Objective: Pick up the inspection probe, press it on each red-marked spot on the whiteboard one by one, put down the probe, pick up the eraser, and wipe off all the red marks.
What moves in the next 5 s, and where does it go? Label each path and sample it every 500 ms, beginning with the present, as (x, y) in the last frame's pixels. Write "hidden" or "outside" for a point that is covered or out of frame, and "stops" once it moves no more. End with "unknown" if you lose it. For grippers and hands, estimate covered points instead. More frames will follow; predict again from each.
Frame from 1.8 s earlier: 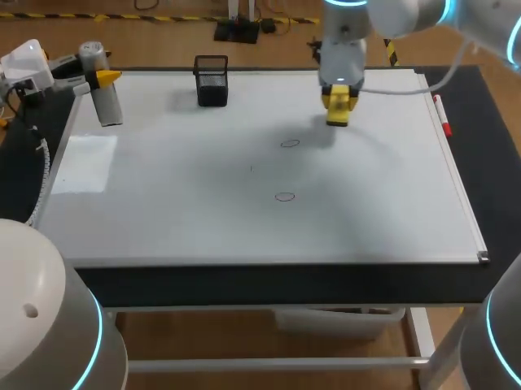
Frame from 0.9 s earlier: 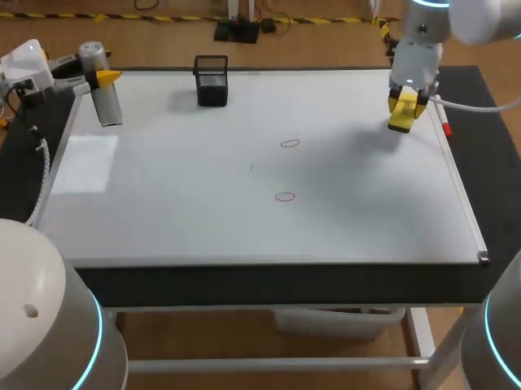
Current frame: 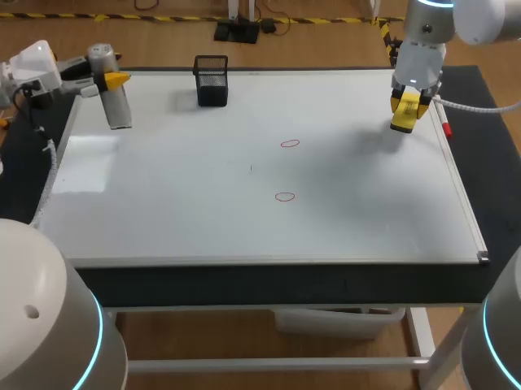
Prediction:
silver cylindrical inspection probe: (110, 87) (152, 90) (192, 94) (229, 98) (264, 102) (279, 103) (287, 104) stops
robot's left gripper: (118, 65) (162, 69) (204, 72) (247, 77) (277, 81) (291, 83) (299, 84) stops

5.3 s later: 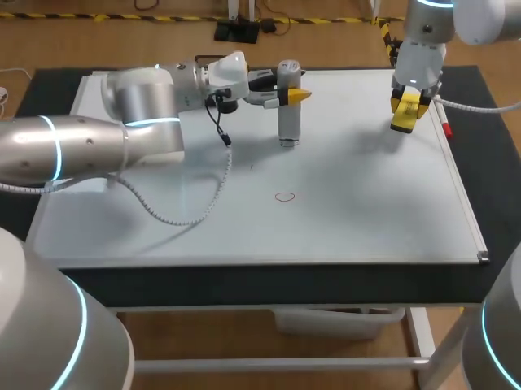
silver cylindrical inspection probe: (289, 101) (252, 94) (213, 89) (170, 89) (144, 89) (141, 89) stops
yellow whiteboard eraser: (406, 112) (406, 112) (406, 112) (406, 112) (400, 112) (370, 114) (339, 118) (303, 127) (282, 134) stops
robot's left gripper: (300, 81) (266, 69) (223, 68) (176, 67) (148, 66) stops
robot's right gripper: (408, 112) (408, 112) (408, 112) (408, 112) (408, 112) (387, 114) (336, 116) (299, 124) (280, 133) (281, 136) (284, 136)

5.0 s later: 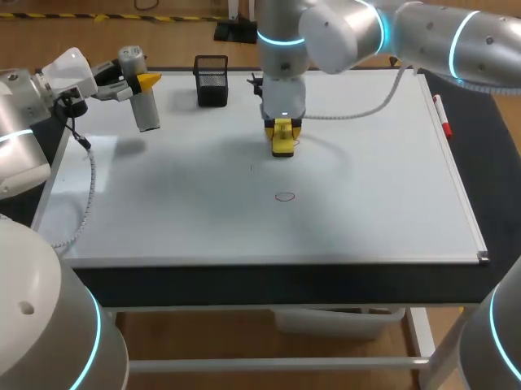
silver cylindrical inspection probe: (139, 89) (139, 89) (139, 89) (139, 89) (139, 89) (139, 89) (139, 89) (139, 89) (153, 96) (191, 121) (231, 145)
yellow whiteboard eraser: (283, 136) (293, 136) (304, 134) (320, 129) (349, 118) (380, 115) (396, 117) stops
robot's left gripper: (146, 66) (146, 66) (146, 66) (146, 66) (146, 66) (146, 66) (146, 66) (146, 66) (156, 72) (201, 103) (250, 134)
robot's right gripper: (284, 136) (293, 136) (309, 136) (320, 127) (350, 115) (383, 114) (401, 117) stops

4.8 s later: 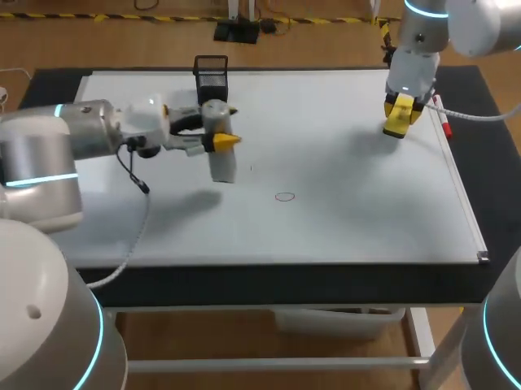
silver cylindrical inspection probe: (219, 141) (249, 151) (279, 160) (285, 162) (286, 163) (274, 153) (262, 143) (233, 128) (196, 106) (164, 98) (155, 97)
robot's left gripper: (232, 123) (275, 145) (298, 146) (300, 147) (300, 147) (295, 142) (278, 127) (244, 107) (205, 86) (171, 76) (155, 75)

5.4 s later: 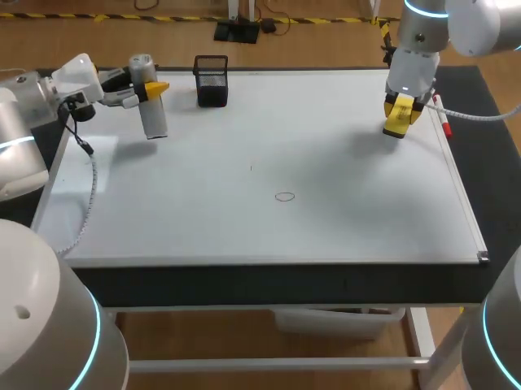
yellow whiteboard eraser: (400, 116) (357, 129) (314, 149) (288, 177) (281, 187) (275, 194) (284, 194) (304, 196) (317, 186) (331, 176) (342, 166)
robot's right gripper: (401, 117) (357, 130) (316, 148) (291, 175) (277, 189) (276, 192) (285, 193) (305, 194) (318, 188) (341, 169) (343, 167)

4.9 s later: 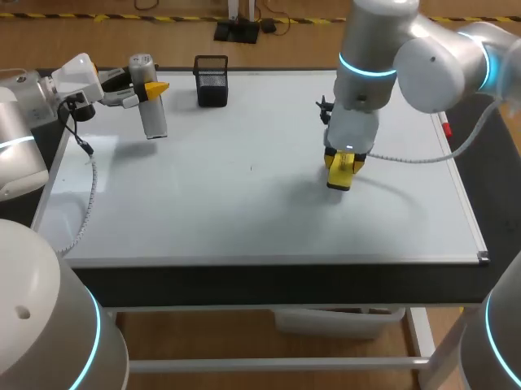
yellow whiteboard eraser: (342, 168) (342, 158) (336, 131) (331, 105) (326, 95) (325, 90) (325, 88) (325, 90) stops
robot's right gripper: (343, 167) (344, 158) (337, 129) (332, 104) (326, 95) (325, 89) (325, 87) (325, 89) (325, 91) (326, 92) (335, 84)

